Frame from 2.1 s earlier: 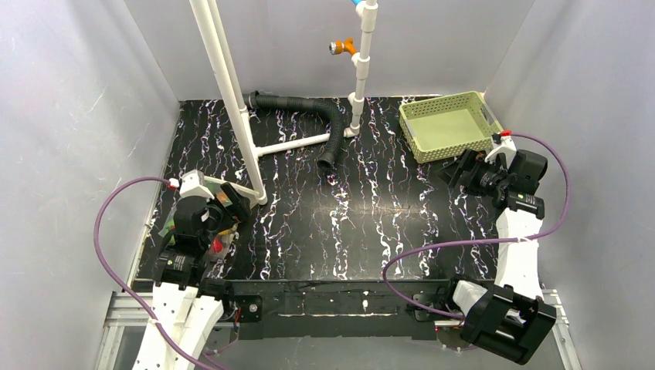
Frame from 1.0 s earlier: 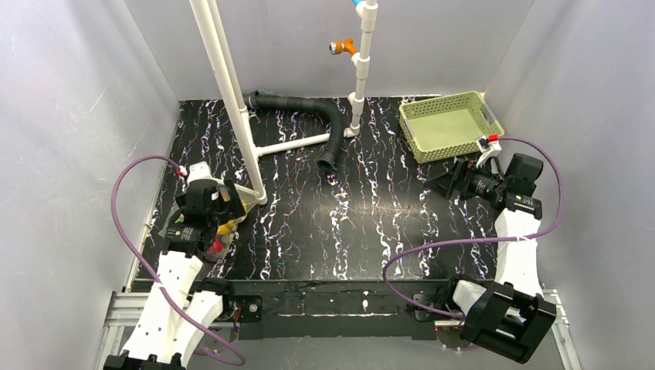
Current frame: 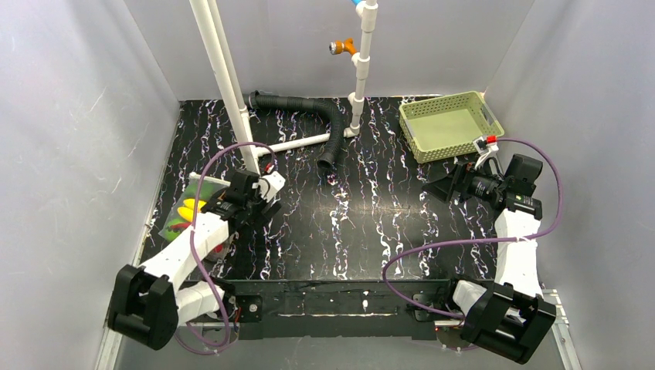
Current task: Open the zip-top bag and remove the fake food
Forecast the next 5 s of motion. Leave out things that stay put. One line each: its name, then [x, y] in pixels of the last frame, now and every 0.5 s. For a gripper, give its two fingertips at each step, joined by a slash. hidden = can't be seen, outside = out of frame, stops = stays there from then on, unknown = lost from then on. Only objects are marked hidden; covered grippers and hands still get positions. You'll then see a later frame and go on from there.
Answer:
polka-dot zip-top bag of fake food: [200, 220] [200, 220] [202, 221] [204, 221] [211, 232] [227, 244] [252, 254] [287, 248] [316, 233] [327, 231] [327, 236]
orange-brown fake fruit: hidden hidden hidden hidden hidden hidden hidden [307, 243] [333, 214] [348, 215] [350, 225]
robot's left gripper: [240, 197]/[259, 216] [241, 198]/[251, 207] [247, 202]/[248, 202] [244, 208]/[244, 208] [240, 223]/[240, 223] [242, 238]/[242, 238] [263, 244]/[263, 244] [301, 215]/[301, 215] [337, 195]/[337, 195] [356, 200]/[356, 200] [345, 217]/[345, 217]
robot's right gripper: [423, 185]/[439, 180] [423, 186]/[439, 181] [423, 186]/[438, 182] [423, 187]/[438, 183] [423, 187]/[438, 183] [423, 187]/[438, 183] [423, 188]/[438, 182] [404, 218]/[412, 199] [400, 214]/[403, 186] [396, 215]/[400, 190] [391, 225]/[390, 197]

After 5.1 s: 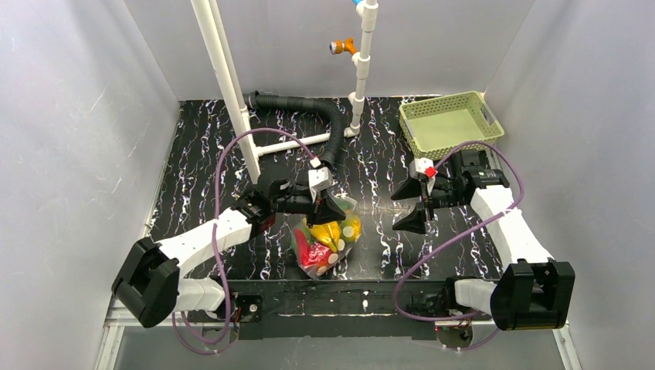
polka-dot zip-top bag of fake food: [326, 237] [321, 238] [319, 239] [320, 238] [342, 221] [349, 215] [347, 215] [344, 217] stops
orange-brown fake fruit: [350, 227] [346, 233] [342, 236] [343, 232] [367, 216] [375, 212] [373, 213] [370, 214] [366, 218] stops
robot's left gripper: [346, 217]/[346, 217] [342, 221]/[342, 221] [340, 223]/[340, 223] [337, 213]/[339, 223] [320, 188]/[332, 217] [330, 175]/[342, 204] [344, 177]/[350, 198] [343, 198]/[343, 198] [334, 200]/[334, 200] stops
robot's right gripper: [392, 226]/[391, 199] [378, 219]/[369, 188] [354, 223]/[346, 208] [350, 217]/[350, 217] [372, 192]/[372, 192] [362, 190]/[362, 190] [353, 195]/[353, 195] [356, 204]/[356, 202] [383, 211]/[384, 186] [387, 211]/[387, 186] [392, 202]/[393, 182]

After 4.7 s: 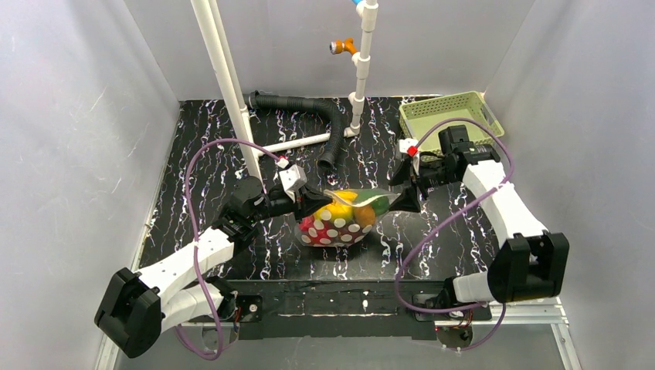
polka-dot zip-top bag of fake food: [342, 217] [341, 217] [342, 216] [360, 210] [363, 211] [360, 213] [355, 214] [351, 213] [355, 215] stops
orange-brown fake fruit: [364, 216] [363, 214] [362, 211] [365, 204] [362, 204] [358, 206] [354, 206] [346, 203] [349, 206] stops
robot's left gripper: [332, 198]/[332, 198] [331, 198]/[331, 198] [331, 197]/[331, 197] [314, 182]/[329, 209] [339, 170]/[349, 201] [367, 184]/[372, 199] [365, 193]/[365, 193] [357, 193]/[357, 193] [360, 194]/[360, 194] [360, 194]/[360, 194] [363, 174]/[370, 198]
robot's right gripper: [388, 208]/[389, 185] [392, 202]/[393, 183] [387, 193]/[387, 193] [395, 176]/[395, 176] [390, 184]/[390, 184] [387, 185]/[387, 185] [385, 194]/[387, 181] [392, 212]/[393, 187] [387, 202]/[386, 186] [386, 193]/[386, 193] [383, 198]/[383, 198]

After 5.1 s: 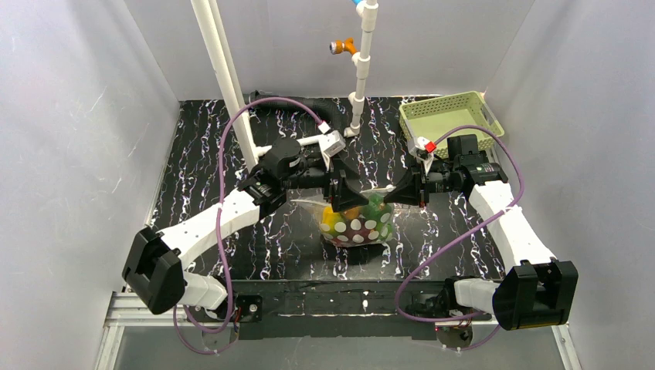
robot's left gripper: [361, 176]/[368, 200] [386, 175]/[391, 194] [391, 182]/[393, 190] [391, 187]/[391, 188] [383, 189]/[384, 190] [376, 191]/[376, 192] [366, 193]/[366, 194] [358, 194]/[358, 195] [351, 196]/[352, 197] [344, 196]/[344, 197] [337, 198]/[338, 199]
robot's right gripper: [383, 198]/[383, 198] [383, 199]/[383, 199] [383, 198]/[383, 198] [383, 198]/[383, 198] [383, 198]/[383, 198] [385, 196]/[385, 196] [387, 196]/[387, 196] [389, 195]/[389, 195] [392, 193]/[392, 193] [396, 191]/[396, 191] [399, 190]/[399, 190]

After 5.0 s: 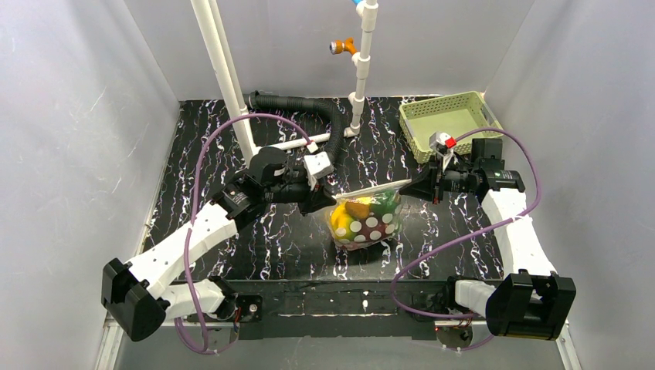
robot's left gripper: [335, 197]/[335, 199] [325, 200]/[326, 201] [316, 201]/[317, 202] [313, 199]/[314, 202] [316, 177]/[332, 194] [341, 178]/[355, 188] [350, 187]/[356, 192] [355, 192]/[355, 192] [357, 183]/[357, 183] [362, 176]/[362, 176] [364, 175]/[364, 175]
robot's right gripper: [400, 189]/[400, 189] [403, 187]/[403, 187] [403, 187]/[403, 187] [404, 186]/[404, 186] [404, 188]/[404, 188] [404, 189]/[404, 189] [404, 190]/[404, 190] [404, 190]/[404, 190] [406, 186]/[410, 176] [403, 179]/[405, 165] [368, 216]/[368, 205]

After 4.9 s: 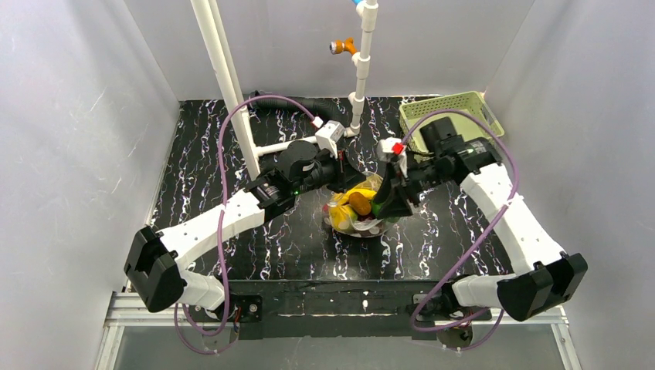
orange-brown fake fruit: [360, 203] [361, 203] [362, 202] [361, 201] [359, 198] [358, 197] [356, 195] [364, 193] [372, 190] [387, 181] [420, 153]
robot's left gripper: [365, 175]/[365, 175] [364, 177]/[364, 177] [365, 179]/[365, 179] [364, 181]/[364, 181] [362, 180]/[362, 180] [357, 180]/[357, 180] [353, 181]/[353, 181] stops
robot's right gripper: [376, 216]/[373, 202] [370, 209]/[374, 198] [371, 199]/[376, 188] [361, 204]/[367, 191] [355, 203]/[362, 188] [350, 204]/[358, 190] [352, 202]/[356, 193] [360, 207]/[361, 196] [375, 198]/[376, 188] [394, 182]/[394, 172] [421, 158]/[424, 150]

